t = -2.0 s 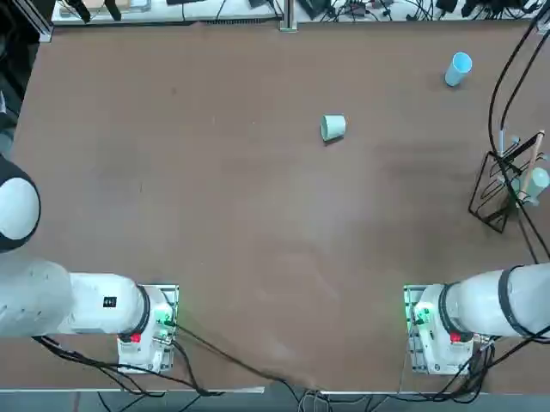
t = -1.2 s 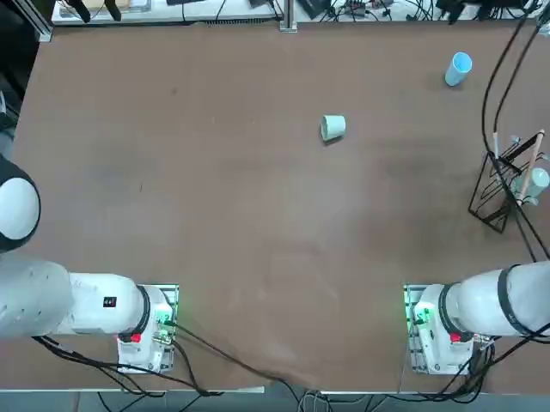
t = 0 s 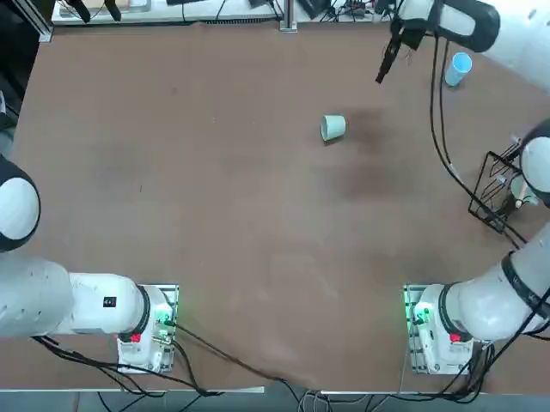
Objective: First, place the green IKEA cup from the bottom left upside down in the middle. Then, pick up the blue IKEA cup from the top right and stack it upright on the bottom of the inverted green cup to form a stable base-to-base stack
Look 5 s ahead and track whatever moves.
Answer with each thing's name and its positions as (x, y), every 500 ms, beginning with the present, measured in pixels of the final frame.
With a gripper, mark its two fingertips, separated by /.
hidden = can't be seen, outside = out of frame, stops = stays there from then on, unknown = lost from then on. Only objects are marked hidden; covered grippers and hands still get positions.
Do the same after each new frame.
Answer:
green cup: (333, 127) (333, 127) (333, 127) (333, 127) (333, 127) (333, 127) (333, 127) (333, 126) (339, 119) (366, 106) (405, 99)
right gripper: (378, 82)/(386, 62) (366, 99)/(366, 76) (358, 110)/(354, 88) (351, 121)/(346, 98) (345, 126)/(340, 104) (342, 130)/(336, 109) (340, 136)/(334, 114) (340, 137)/(335, 115) (347, 130)/(341, 108) (376, 117)/(369, 96) (416, 107)/(408, 88)

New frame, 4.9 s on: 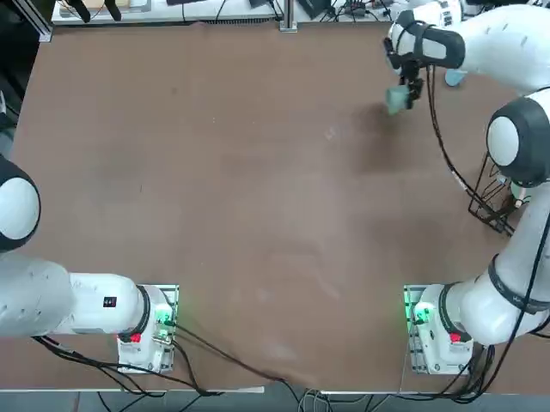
green cup: (398, 99) (425, 98) (431, 111) (427, 119) (425, 124) (425, 125) (423, 128) stops
right gripper: (409, 108)/(401, 88) (437, 103)/(429, 88) (434, 122)/(430, 102) (430, 130)/(426, 111) (428, 134)/(425, 116) (429, 135)/(425, 117) (428, 136)/(423, 119) (431, 134)/(421, 117) (436, 118)/(418, 110) (438, 93)/(424, 84) (445, 78)/(444, 68)

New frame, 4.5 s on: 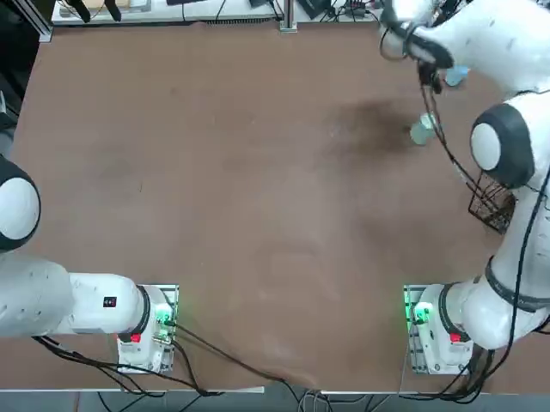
blue cup: (458, 69) (458, 69) (458, 69) (458, 69) (458, 69) (458, 69) (463, 62) (470, 53) (468, 52) (452, 70) (442, 97)
right gripper: (438, 93)/(424, 84) (445, 78)/(444, 68) (451, 63)/(464, 52) (452, 63)/(469, 51) (448, 75)/(464, 65) (447, 80)/(459, 70) (453, 72)/(464, 61) (460, 59)/(471, 48) (458, 57)/(470, 45) (441, 72)/(453, 61) (432, 98)/(444, 88)

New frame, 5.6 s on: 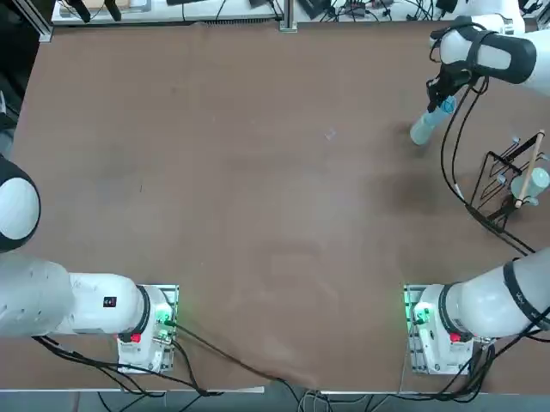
right gripper: (431, 112)/(442, 102) (430, 112)/(442, 102) (429, 112)/(441, 103) (428, 112)/(441, 103) (428, 113)/(441, 104) (427, 114)/(440, 105) (424, 115)/(439, 108) (422, 114)/(440, 109) (422, 108)/(443, 102) (426, 92)/(450, 86) (436, 66)/(461, 61)

